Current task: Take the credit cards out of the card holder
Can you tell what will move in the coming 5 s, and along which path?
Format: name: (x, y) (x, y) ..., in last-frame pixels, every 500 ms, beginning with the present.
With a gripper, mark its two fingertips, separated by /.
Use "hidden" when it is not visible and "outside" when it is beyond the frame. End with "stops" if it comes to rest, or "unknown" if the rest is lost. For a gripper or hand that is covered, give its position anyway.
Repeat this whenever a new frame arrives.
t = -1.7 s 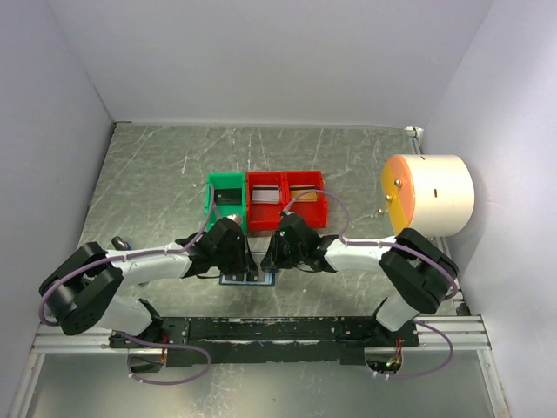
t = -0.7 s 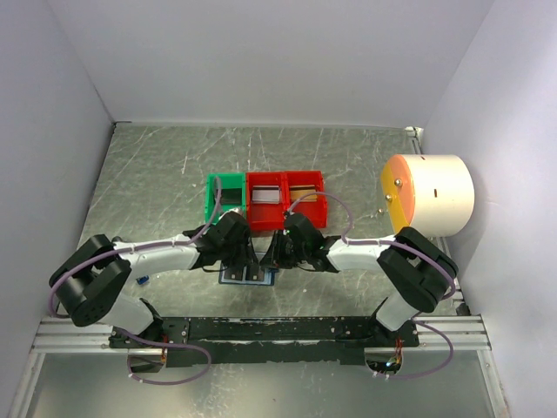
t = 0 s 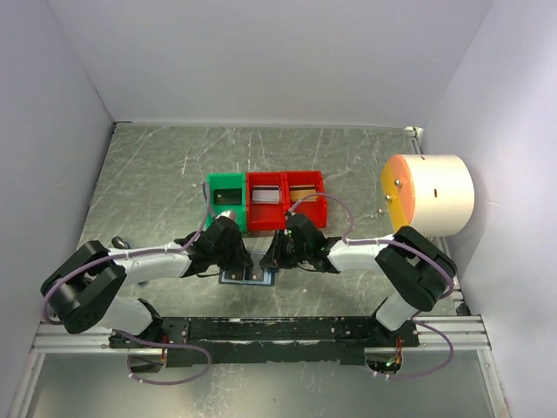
black credit card: (254, 268) (258, 270) (258, 271) (259, 271) (258, 271) (255, 271) (252, 271) (250, 272) (248, 272) (245, 272) (243, 272)
robot's left gripper: (247, 264)/(253, 263) (248, 267)/(249, 266) (249, 267)/(249, 267) (249, 267)/(249, 267) (249, 268)/(250, 267) (251, 274)/(253, 272) (250, 272)/(250, 272) (246, 273)/(246, 273) (246, 273)/(246, 273) (247, 273)/(249, 271) (244, 270)/(244, 270)

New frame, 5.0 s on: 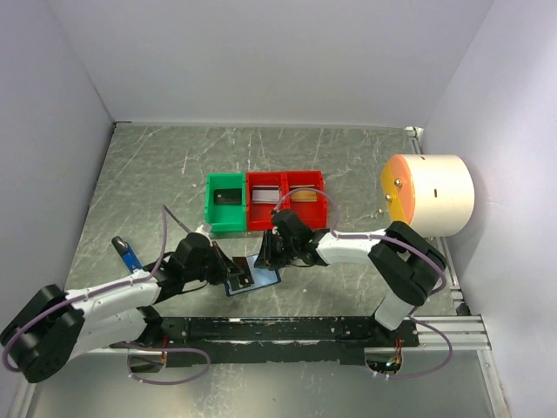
black credit card: (243, 272) (231, 260) (217, 256) (222, 253) (229, 243) (233, 236) (233, 236) (231, 237) (230, 240) stops
robot's left gripper: (242, 270)/(242, 270) (232, 261)/(232, 261) (215, 256)/(215, 256) (223, 254)/(223, 254) (226, 241)/(226, 241) (231, 237)/(231, 237) (231, 237)/(231, 237) (229, 239)/(229, 239) (228, 242)/(228, 242) stops
robot's right gripper: (256, 265)/(261, 266) (257, 257)/(262, 257) (247, 270)/(251, 270) (254, 250)/(265, 251) (270, 228)/(283, 231) (242, 231)/(246, 230) (234, 236)/(235, 235) (231, 239)/(231, 239) stops

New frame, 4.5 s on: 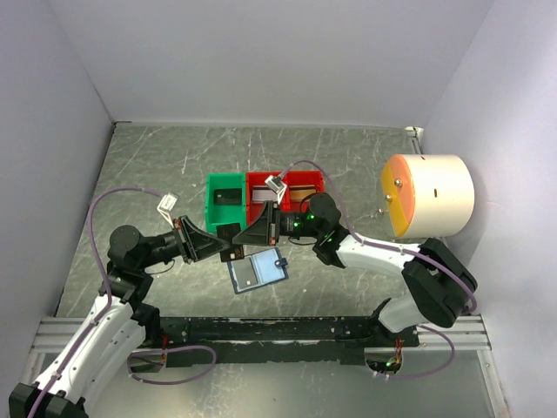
black credit card: (230, 242) (231, 242) (240, 234) (244, 229) (245, 227) hidden hidden hidden hidden hidden hidden
robot's left gripper: (229, 244)/(229, 244) (229, 244)/(229, 244) (219, 235)/(228, 237) (186, 224)/(209, 220) (148, 225)/(173, 212) (140, 220)/(166, 209) (127, 221)/(153, 206) (127, 221)/(153, 207) (128, 221)/(154, 207) stops
robot's right gripper: (232, 240)/(233, 240) (230, 240)/(230, 240) (241, 231)/(241, 231) (241, 224)/(242, 223) (254, 220)/(255, 219) (236, 206)/(236, 205) (222, 201)/(222, 200) (227, 191)/(227, 190) (223, 188)/(223, 187) (223, 191)/(226, 186) (221, 197)/(227, 187)

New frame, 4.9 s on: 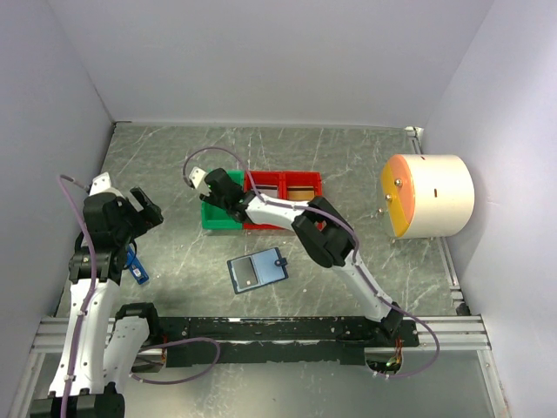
robot's left gripper: (131, 221)/(157, 208) (132, 222)/(158, 208) (143, 222)/(168, 211) (186, 233)/(202, 226) (227, 264)/(237, 261) (235, 271)/(242, 269) (242, 275)/(246, 274) (232, 274)/(239, 273) (236, 272)/(236, 272) stops
robot's right gripper: (222, 196)/(228, 186) (220, 187)/(230, 175) (235, 209)/(246, 202) (258, 254)/(265, 255) (251, 262)/(255, 263) (251, 268)/(255, 269) (251, 270)/(254, 270) (251, 269)/(255, 270) (253, 271)/(254, 271) (256, 266)/(256, 266) (250, 267)/(254, 268)

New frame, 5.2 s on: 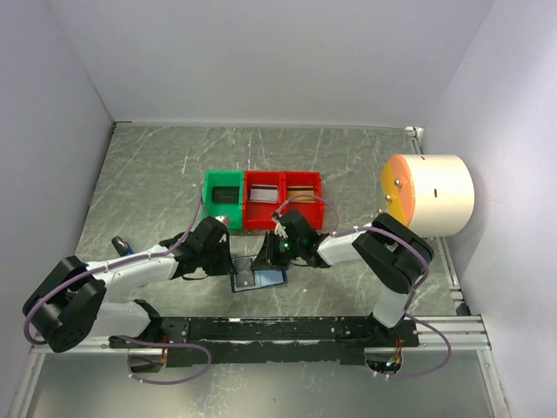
dark grey credit card: (245, 273) (244, 274) (244, 274) (246, 274) (248, 274) (250, 273) (250, 274) (250, 274) (250, 274) (251, 275) (256, 275)
robot's left gripper: (236, 272)/(236, 272) (235, 272)/(235, 272) (234, 268)/(239, 268) (236, 272)/(240, 271) (239, 272)/(240, 271) (240, 272)/(240, 272) (240, 271)/(240, 271) (240, 271)/(240, 271) (237, 272)/(239, 272) (240, 268)/(248, 268) (246, 274)/(248, 274)
robot's right gripper: (250, 267)/(253, 268) (256, 267)/(256, 267) (257, 267)/(259, 268) (255, 269)/(257, 270) (254, 269)/(256, 270) (261, 268)/(262, 269) (256, 271)/(259, 271) (259, 273)/(259, 273) (265, 270)/(266, 270) (263, 269)/(265, 270) (260, 271)/(264, 273)

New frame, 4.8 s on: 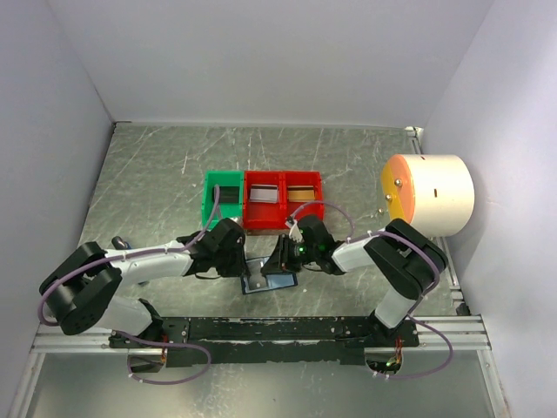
blue card holder: (268, 274) (267, 275) (269, 274) (269, 274) (269, 274) (271, 274) (272, 275) (273, 275) (276, 275) stops
dark grey credit card: (256, 275) (255, 275) (256, 275) (256, 275) (256, 275) (257, 275) (259, 274) (262, 274) (266, 274) stops
robot's left gripper: (245, 274)/(249, 274) (246, 274)/(246, 274) (245, 275)/(245, 275) (240, 275)/(246, 274) (240, 273)/(252, 272) (245, 274)/(248, 274) (245, 274)/(246, 274) (245, 274)/(245, 274) (242, 274)/(247, 274) (258, 269)/(265, 270) (260, 273)/(263, 274)
robot's right gripper: (261, 271)/(265, 272) (263, 273)/(263, 274) (265, 272)/(266, 272) (267, 272)/(269, 273) (265, 270)/(269, 272) (262, 269)/(268, 271) (265, 271)/(266, 272) (272, 270)/(272, 271) (274, 271)/(275, 271) stops

